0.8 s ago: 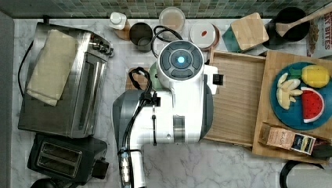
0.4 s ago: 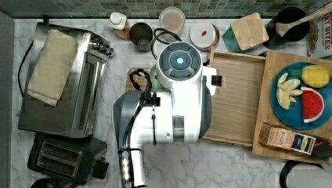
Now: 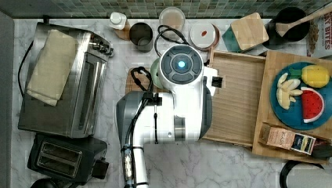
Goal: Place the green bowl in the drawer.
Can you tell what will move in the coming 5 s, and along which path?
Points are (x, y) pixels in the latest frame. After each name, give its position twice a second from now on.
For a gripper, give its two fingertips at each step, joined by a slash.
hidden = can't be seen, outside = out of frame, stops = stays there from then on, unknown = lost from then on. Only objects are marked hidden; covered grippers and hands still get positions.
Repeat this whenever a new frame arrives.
green bowl: (166, 73) (187, 74) (213, 76) (242, 80) (248, 71) (241, 82) (236, 92) (234, 97) (233, 99) stops
gripper: (179, 88)/(176, 84) (190, 93)/(188, 89) (219, 93)/(219, 88) (240, 99)/(241, 95) (244, 91)/(244, 86) (235, 102)/(236, 98) (235, 107)/(236, 103) (230, 114)/(231, 111) (230, 116)/(231, 110) (231, 125)/(236, 106) (230, 122)/(237, 102)

